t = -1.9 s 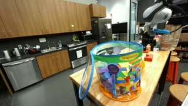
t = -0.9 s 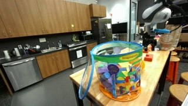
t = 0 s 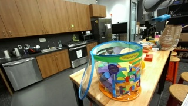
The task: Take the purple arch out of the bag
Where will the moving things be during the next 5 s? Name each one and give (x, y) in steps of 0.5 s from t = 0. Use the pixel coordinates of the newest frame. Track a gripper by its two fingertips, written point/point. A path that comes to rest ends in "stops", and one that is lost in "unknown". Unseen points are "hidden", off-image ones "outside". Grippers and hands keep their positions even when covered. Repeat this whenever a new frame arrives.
purple arch block: (104, 69) (104, 69) (104, 69) (104, 69) (104, 69) (104, 69) (104, 69) (104, 69) (104, 69) (105, 68) (106, 66)
clear plastic toy bag with blue rim: (116, 71) (116, 71) (116, 71) (116, 71) (116, 71) (116, 71) (116, 71) (116, 71) (117, 71) (118, 70) (119, 69)
gripper: (153, 38)/(148, 41) (149, 33)/(145, 37) (143, 29)/(140, 34) (136, 26)/(133, 31) (128, 28)/(125, 34) (121, 35)/(119, 41) (120, 45)/(118, 52) (116, 50)/(112, 56) (121, 55)/(115, 59) (128, 54)/(122, 58) (130, 50)/(124, 54)

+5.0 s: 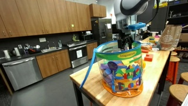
purple arch block: (106, 66) (106, 66) (106, 66) (106, 66) (106, 66) (106, 66) (106, 66) (106, 66) (106, 66) (107, 65) (108, 62)
gripper: (130, 50)/(124, 54) (126, 50)/(121, 55) (122, 52)/(118, 57) (123, 52)/(119, 58) (119, 52)/(115, 57) (115, 57)/(111, 62) (113, 60)/(110, 66) (110, 62)/(107, 68) (109, 65)/(107, 68) (108, 66)/(107, 67) (109, 64)/(108, 65)

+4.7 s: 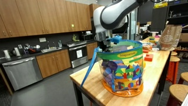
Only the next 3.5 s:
purple arch block: (107, 65) (109, 61) (113, 51) (117, 39) (123, 33) (129, 33) (134, 36) (138, 39)
gripper: (108, 65)/(108, 67) (110, 62)/(109, 63) (114, 52)/(113, 53) (117, 38)/(116, 39) (122, 32)/(121, 32) (134, 33)/(133, 34) (141, 35)/(140, 36) (139, 39)/(138, 39)

